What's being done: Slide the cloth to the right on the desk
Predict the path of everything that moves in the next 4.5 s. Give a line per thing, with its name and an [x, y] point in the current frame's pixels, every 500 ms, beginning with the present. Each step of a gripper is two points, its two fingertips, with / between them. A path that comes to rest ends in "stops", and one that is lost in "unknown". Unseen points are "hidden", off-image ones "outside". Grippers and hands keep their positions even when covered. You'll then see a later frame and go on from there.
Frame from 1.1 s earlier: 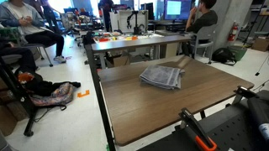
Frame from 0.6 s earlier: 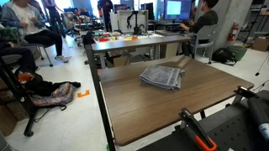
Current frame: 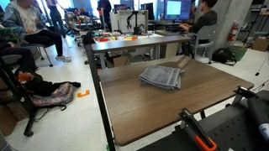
folded gray cloth: [162, 77] [162, 77] [162, 77] [162, 77] [165, 76] [169, 75] [179, 73] [203, 70] [214, 69] [214, 69]
gripper: outside [211, 26]/[187, 27] [197, 56]/[174, 57] [182, 67]/[162, 67] [172, 72]/[154, 72] [175, 75]/[158, 75] [188, 71]/[171, 71] [217, 67]/[199, 67] [227, 63]/[208, 64] unknown

